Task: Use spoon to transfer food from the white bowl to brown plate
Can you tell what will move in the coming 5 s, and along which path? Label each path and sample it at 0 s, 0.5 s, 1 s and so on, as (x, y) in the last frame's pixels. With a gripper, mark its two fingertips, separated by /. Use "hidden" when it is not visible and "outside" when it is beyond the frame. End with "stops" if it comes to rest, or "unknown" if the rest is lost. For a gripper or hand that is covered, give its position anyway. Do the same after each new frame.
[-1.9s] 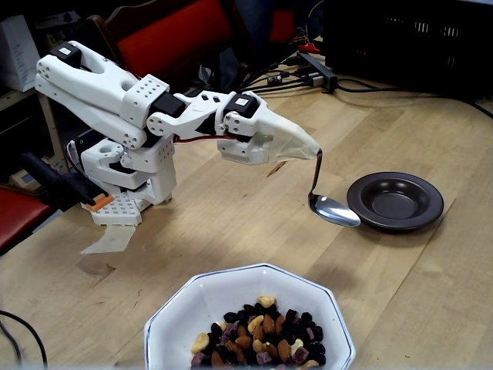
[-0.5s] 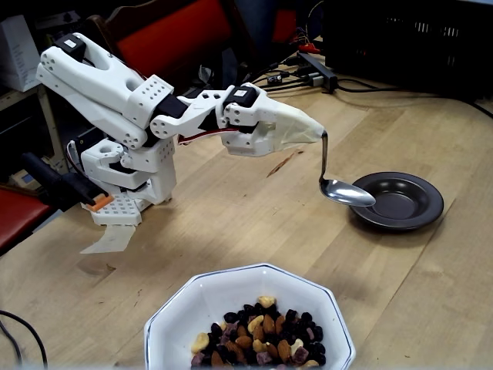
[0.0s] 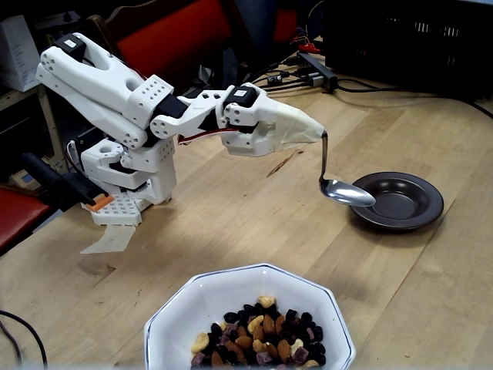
bent metal spoon: (339, 182) (339, 182) (339, 182) (325, 210) (341, 180) (350, 141) (346, 148) (344, 152) (333, 163) (281, 211) (225, 243)
white robot gripper: (324, 131)/(320, 140) (324, 131)/(320, 140) (324, 131)/(320, 140) (323, 161)/(317, 169) (337, 127)/(332, 136) (343, 83)/(338, 94) (342, 92)/(336, 102) (341, 95)/(334, 104) (329, 105)/(322, 114) (281, 145)/(270, 153) (225, 170)/(213, 179)

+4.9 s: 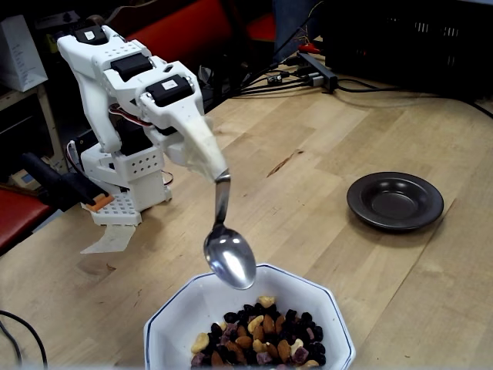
bent metal spoon: (226, 242) (218, 246) (214, 247) (224, 243) (228, 240) (226, 249) (212, 267) (199, 279) (190, 281) (165, 285) (149, 286)
white robot gripper: (226, 170)/(215, 178) (218, 173)/(206, 181) (214, 175)/(202, 183) (216, 173)/(204, 182) (216, 170)/(205, 180) (214, 176)/(203, 185) (202, 193)/(190, 202) (189, 207)/(176, 215) (185, 209)/(172, 217) (180, 212)/(166, 217) (177, 214)/(163, 217)

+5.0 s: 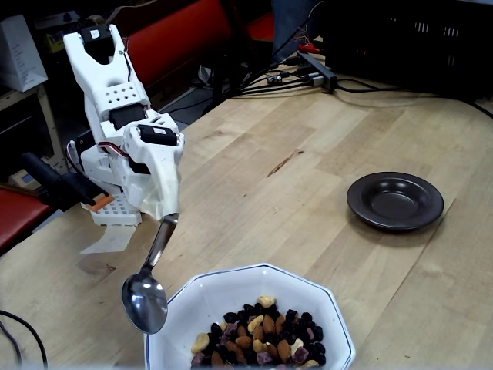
bent metal spoon: (149, 286) (154, 313) (154, 314) (166, 331) (173, 344) (162, 344) (172, 343) (187, 341) (196, 339) (206, 336) (220, 334)
white octagonal bowl: (250, 331) (250, 331) (250, 331) (245, 331) (241, 330) stops
white robot gripper: (177, 214)/(163, 217) (181, 249)/(167, 253) (183, 251)/(169, 254) (194, 273)/(180, 277) (203, 291)/(189, 295) (199, 288)/(184, 292) (210, 288)/(195, 291) (224, 288)/(210, 291) (235, 284)/(222, 288) (245, 280)/(233, 284) (258, 279)/(247, 283)

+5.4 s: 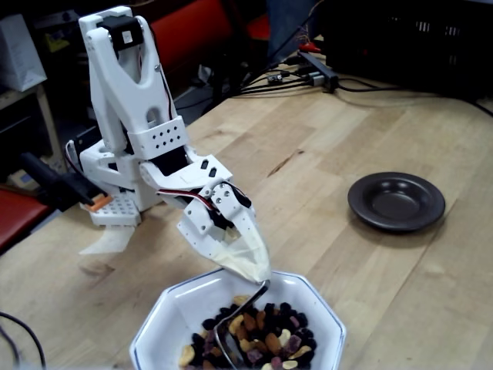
bent metal spoon: (234, 332) (229, 334) (225, 339) (237, 344) (270, 334) (278, 332) (286, 330) (316, 318) (342, 308) (350, 305) (353, 303)
white octagonal bowl: (238, 331) (238, 331) (238, 331) (240, 332) (260, 331) (267, 330) (273, 328) (302, 319) (318, 314) (325, 313) (331, 311)
portion of nuts and dried fruit: (274, 351) (274, 351) (274, 351) (277, 350) (298, 346) (305, 342) (313, 338) (340, 322) (364, 314) (369, 311) (372, 309)
white robot gripper: (270, 279)/(258, 283) (266, 281)/(255, 285) (265, 288)/(253, 292) (278, 298)/(266, 301) (300, 281)/(290, 285) (304, 277)/(293, 282) (307, 272)/(297, 278) (334, 256)/(324, 263) (354, 247)/(344, 255) (357, 244)/(348, 253) (358, 243)/(350, 253)

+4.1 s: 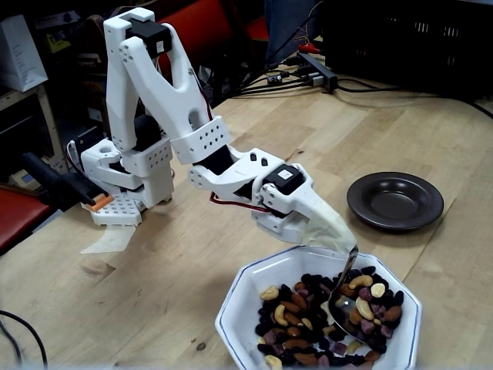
bent metal spoon: (347, 306) (350, 304) (354, 302) (357, 301) (384, 279) (393, 267) (399, 257) (394, 237) (366, 217) (330, 194) (324, 168)
white octagonal bowl: (320, 314) (326, 312) (332, 311) (338, 310) (343, 309) stops
portion of nuts and dried fruit: (367, 312) (370, 311) (372, 309) (374, 308) (401, 292) (410, 281) (414, 272) (408, 253) (380, 233) (344, 210) (339, 182)
white robot gripper: (357, 245)/(347, 253) (358, 244)/(349, 253) (359, 243)/(350, 253) (360, 242)/(351, 253) (380, 224)/(372, 237) (387, 210)/(378, 223) (389, 197)/(381, 209) (385, 177)/(377, 189) (360, 158)/(352, 168) (323, 134)/(315, 144) (314, 112)/(307, 121)

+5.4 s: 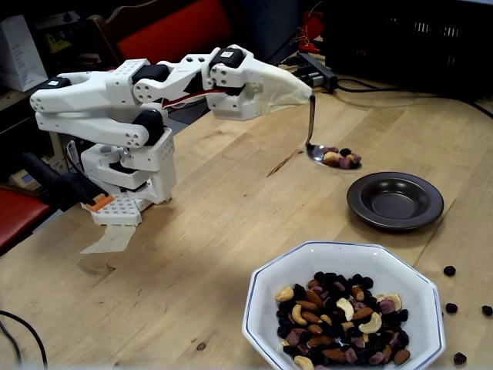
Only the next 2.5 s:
bent metal spoon: (324, 146) (329, 149) (333, 151) (348, 153) (354, 155) (357, 161)
portion of nuts and dried fruit: (341, 159) (344, 160) (347, 162) (361, 162) (367, 164) (368, 169)
white robot gripper: (312, 94)/(307, 103) (320, 98)/(315, 107) (327, 102)/(322, 110) (341, 105)/(336, 113) (347, 109)/(342, 117) (353, 117)/(347, 124)

